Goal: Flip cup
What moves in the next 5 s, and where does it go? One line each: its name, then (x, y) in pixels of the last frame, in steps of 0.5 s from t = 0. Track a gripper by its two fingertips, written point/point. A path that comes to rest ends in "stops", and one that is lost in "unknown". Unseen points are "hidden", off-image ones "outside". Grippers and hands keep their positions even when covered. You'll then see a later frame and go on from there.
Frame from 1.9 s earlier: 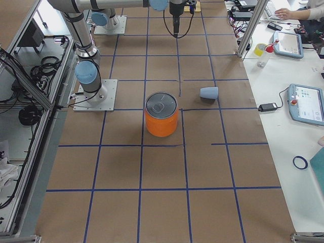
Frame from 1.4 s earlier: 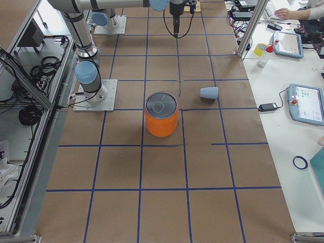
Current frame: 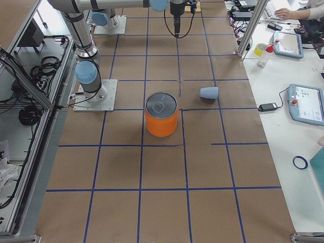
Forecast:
light blue cup: (209, 93) (209, 93) (209, 93) (209, 93) (209, 93) (209, 93) (209, 93) (209, 93) (209, 93) (210, 93) (208, 83)
robot's right gripper: (176, 28)/(177, 37) (183, 34)/(183, 44) (202, 60)/(203, 71) (207, 79)/(208, 90) (207, 85)/(209, 96) (209, 89)/(211, 100) (210, 90)/(212, 100) (212, 90)/(214, 100) (210, 91)/(212, 101) (209, 96)/(209, 99) (209, 88)/(209, 90)

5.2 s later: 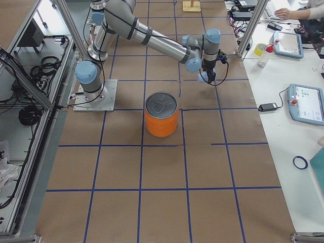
light blue cup: (207, 76) (197, 62) (192, 56) (188, 51) (186, 49) (184, 48) (184, 47) (183, 46) (181, 46) stops
robot's right gripper: (207, 80)/(208, 82) (197, 63)/(199, 64) (188, 53)/(190, 54) (185, 52)/(188, 53) (184, 50)/(187, 51) (182, 49)/(185, 49) (183, 48)/(185, 48) (180, 47)/(183, 47) (180, 47)/(182, 47) (179, 48)/(182, 48) (176, 47)/(182, 47)

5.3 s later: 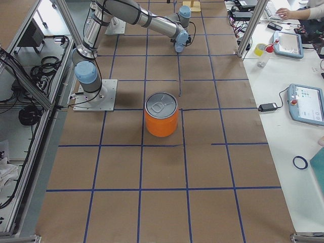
robot's left gripper: outside/(168, 4) outside/(168, 5) outside/(168, 4) outside/(171, 5) (176, 3)/(175, 8) (181, 10)/(180, 13) (184, 18)/(182, 20) (185, 25)/(183, 25) (181, 34)/(181, 33) (178, 38)/(178, 35) (177, 40)/(178, 37)
robot's right gripper: (174, 46)/(185, 47) (178, 45)/(190, 46) (180, 41)/(192, 42) (184, 38)/(194, 41) (180, 36)/(192, 44) (181, 34)/(188, 44) (181, 33)/(184, 43) stops

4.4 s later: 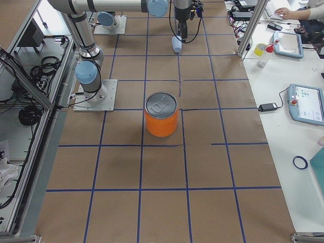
light blue cup: (177, 44) (177, 44) (177, 44) (177, 44) (177, 44) (177, 43) (178, 43) (179, 40) (186, 25) (191, 13) (191, 14)
robot's left gripper: (178, 37)/(178, 35) (178, 39)/(179, 36) (176, 42)/(177, 38) (175, 43)/(177, 39) (176, 43)/(177, 39) (176, 42)/(176, 41) (177, 40)/(177, 39) (182, 30)/(182, 30) (188, 16)/(188, 16) (189, 11)/(189, 12) (189, 12)/(189, 13)

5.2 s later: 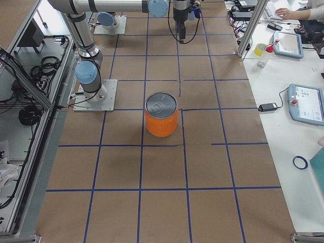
robot's left gripper: (189, 14)/(189, 14) (188, 17)/(188, 17) (188, 18)/(188, 19) (188, 19)/(188, 20) (189, 18)/(187, 20) (192, 6)/(189, 11) outside outside outside outside outside

